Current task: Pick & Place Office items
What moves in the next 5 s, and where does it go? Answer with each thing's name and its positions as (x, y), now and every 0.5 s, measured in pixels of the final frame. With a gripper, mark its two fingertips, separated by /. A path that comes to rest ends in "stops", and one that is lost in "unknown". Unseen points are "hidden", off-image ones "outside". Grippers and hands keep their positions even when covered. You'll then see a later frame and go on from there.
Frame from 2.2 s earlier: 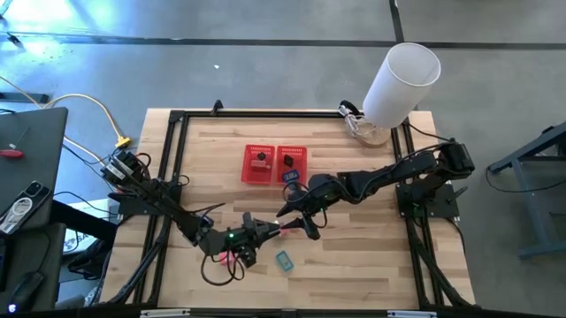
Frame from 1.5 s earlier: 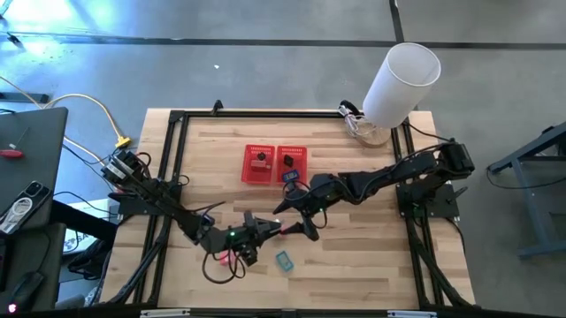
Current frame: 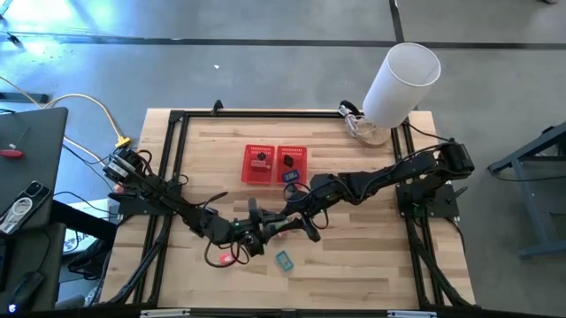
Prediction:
small green stamp: (281, 220) (279, 219) (279, 217) (283, 211) (291, 206) (293, 212) stops
robot's left gripper: (287, 220)/(287, 228) (282, 217)/(283, 226) (278, 216)/(280, 225) (272, 217)/(275, 226) (267, 213)/(271, 223) (273, 205)/(273, 211) (271, 192)/(272, 198) (271, 193)/(272, 199) (272, 193)/(274, 200) (273, 191)/(275, 206) (273, 192)/(276, 208)
robot's right gripper: (279, 229)/(276, 222) (277, 225)/(275, 218) (277, 223)/(275, 216) (279, 218)/(278, 211) (287, 212)/(286, 204) (289, 217)/(288, 209) stops

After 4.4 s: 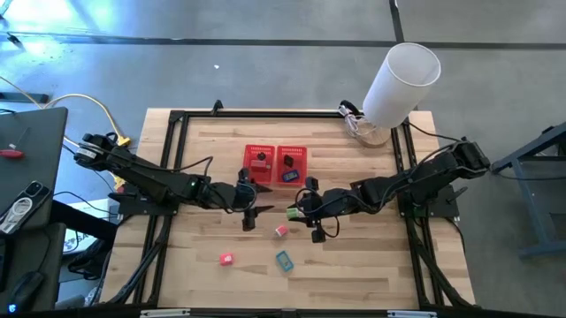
small green stamp: (293, 213) (292, 213) (292, 213) (293, 215) (294, 217) (294, 216) (294, 213) (294, 214) (287, 213) (279, 209) (278, 194)
robot's left gripper: (273, 191)/(274, 206) (273, 192)/(276, 207) (279, 207)/(278, 224) (282, 211)/(282, 222) (289, 215)/(290, 220) (292, 212)/(293, 217) (294, 215)/(295, 220) (295, 215)/(296, 218) (292, 212)/(294, 218) (286, 205)/(288, 211) (281, 187)/(284, 193)
robot's right gripper: (289, 218)/(289, 211) (289, 218)/(288, 210) (288, 218)/(287, 210) (288, 220)/(287, 213) (288, 221)/(287, 214) (288, 222)/(287, 215) (286, 221)/(285, 213) (285, 223)/(283, 215) (284, 220)/(283, 208) (291, 209)/(292, 195) (298, 203)/(301, 190)

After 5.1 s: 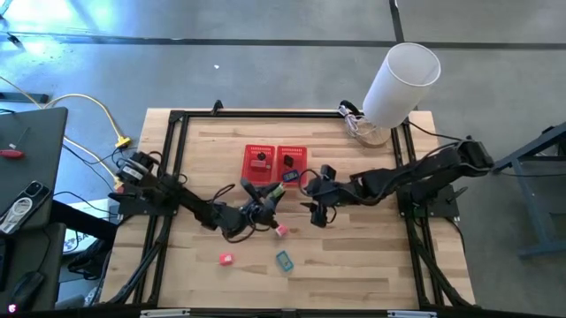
small green stamp: (278, 191) (281, 196) (269, 200) hidden hidden hidden hidden hidden hidden hidden hidden
robot's left gripper: (281, 184)/(285, 190) (289, 195)/(290, 202) (264, 186)/(266, 193) (232, 174)/(235, 179) (231, 167)/(235, 172) (255, 168)/(258, 174) (256, 166)/(260, 171) stops

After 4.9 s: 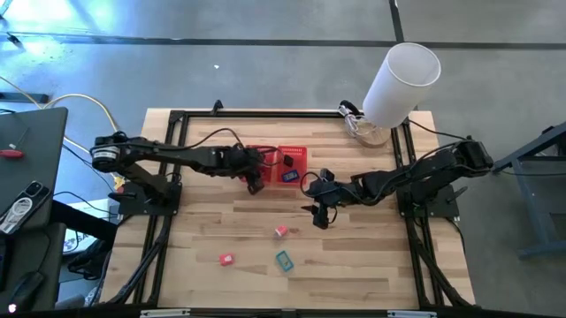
robot's left gripper: (258, 165)/(262, 172) (259, 170)/(262, 179) (259, 197)/(259, 207) (256, 214)/(255, 225) (253, 224)/(252, 234) (253, 223)/(252, 234) (253, 222)/(253, 232) (262, 224)/(261, 236) (280, 224)/(280, 237) (283, 221)/(285, 233) (281, 222)/(284, 233)
robot's right gripper: (302, 207)/(304, 195) (302, 208)/(304, 196) (300, 208)/(302, 196) (301, 212)/(301, 199) (303, 221)/(300, 208) (292, 220)/(289, 206) (288, 226)/(284, 213) (289, 228)/(286, 215) (292, 233)/(289, 219) (295, 239)/(292, 225) (295, 239)/(292, 225)

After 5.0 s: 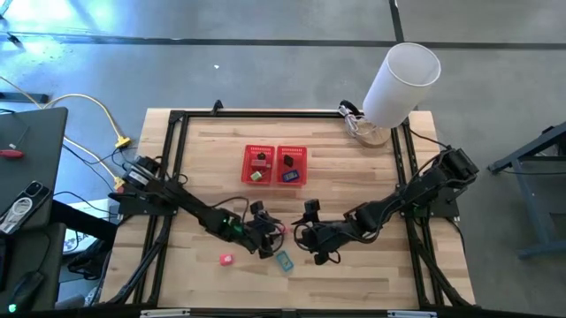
small pink stamp: (281, 231) (282, 229) (282, 228) (281, 225) (272, 205) (273, 200) (279, 200) (288, 201) (291, 193) stops
robot's left gripper: (281, 222)/(284, 233) (278, 223)/(281, 234) (281, 224)/(283, 234) (281, 221)/(282, 228) (272, 199)/(274, 207) (266, 190)/(269, 197) (278, 193)/(281, 199) (289, 195)/(291, 202) (292, 187)/(294, 194) stops
robot's right gripper: (295, 239)/(292, 225) (294, 239)/(292, 225) (295, 239)/(292, 225) (297, 236)/(295, 222) (307, 226)/(309, 212) (308, 225)/(306, 212) (296, 202)/(296, 192) (297, 206)/(296, 196) (294, 196)/(294, 188) (286, 201)/(286, 193) (285, 201)/(284, 193)

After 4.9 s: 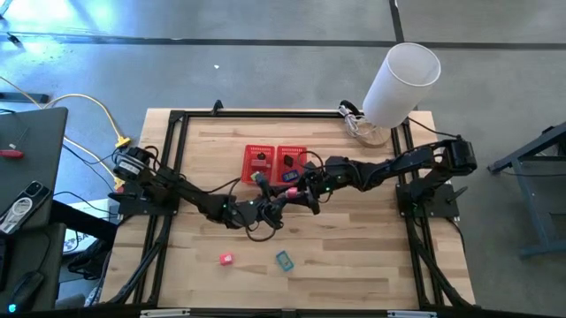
robot's left gripper: (291, 185)/(293, 192) (291, 185)/(293, 195) (288, 190)/(291, 202) (282, 192)/(284, 208) (289, 192)/(288, 207) (287, 186)/(287, 201) (289, 189)/(288, 204) (293, 188)/(292, 204) (299, 185)/(300, 200) stops

